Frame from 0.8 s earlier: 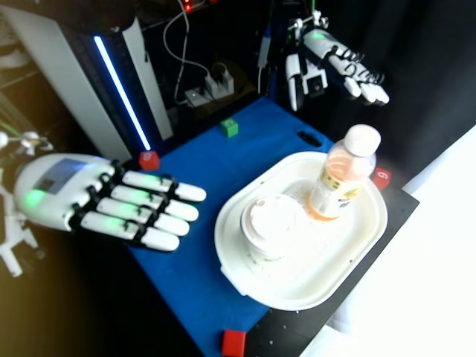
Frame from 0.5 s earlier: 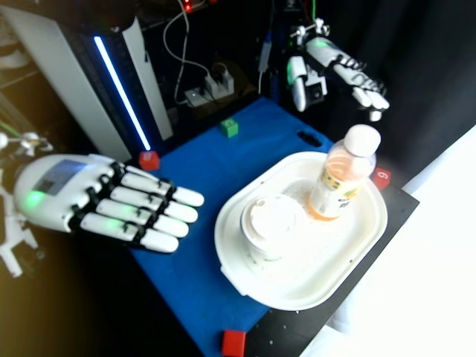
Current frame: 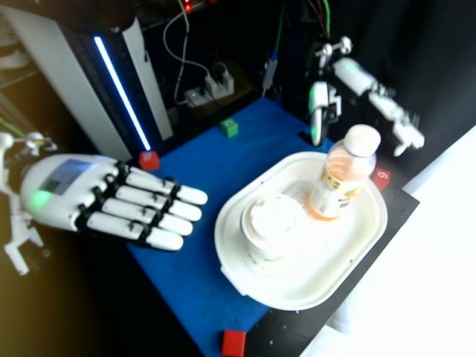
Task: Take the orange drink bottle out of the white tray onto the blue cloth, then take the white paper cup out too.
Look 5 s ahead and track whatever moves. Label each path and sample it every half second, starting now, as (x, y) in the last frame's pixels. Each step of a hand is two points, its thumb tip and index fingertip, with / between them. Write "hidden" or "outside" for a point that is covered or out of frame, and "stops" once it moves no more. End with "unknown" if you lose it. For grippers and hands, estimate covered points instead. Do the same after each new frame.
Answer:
orange drink bottle: (341, 176) (335, 174) (329, 172) (321, 168) (302, 151) (283, 135) (270, 126) stops
left robot hand: (151, 187)/(206, 198) (151, 186)/(205, 197) (151, 186)/(205, 197) (152, 185)/(205, 197) (153, 186)/(206, 198) (154, 188)/(207, 199) (154, 188)/(207, 201) (157, 191)/(211, 205) (227, 188)/(282, 190) (268, 195)/(323, 198) (277, 202)/(323, 218)
right robot hand: (316, 144)/(421, 145) (308, 154)/(403, 156) (300, 164)/(385, 167) (290, 168)/(365, 174) (274, 151)/(340, 161) (258, 134)/(315, 148) (247, 115)/(315, 133) (251, 94)/(345, 108) (273, 82)/(361, 88) (280, 83)/(368, 83) (283, 83)/(368, 85)

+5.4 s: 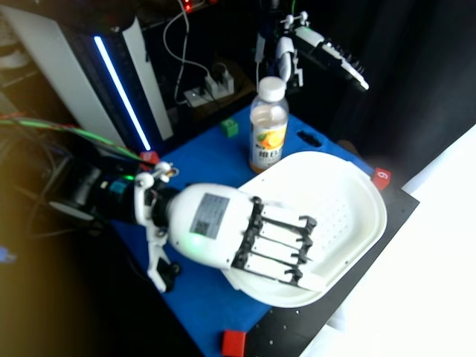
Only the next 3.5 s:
white lidded paper cup: (268, 228) (254, 202) (238, 181) (213, 180) (189, 180) (175, 179) stops
left robot hand: (281, 206)/(316, 234) (259, 176)/(295, 181) (238, 153)/(276, 141) (220, 153)/(260, 149) (203, 154)/(244, 157) (184, 147)/(229, 149) (157, 129)/(208, 117) (112, 113)/(172, 91)

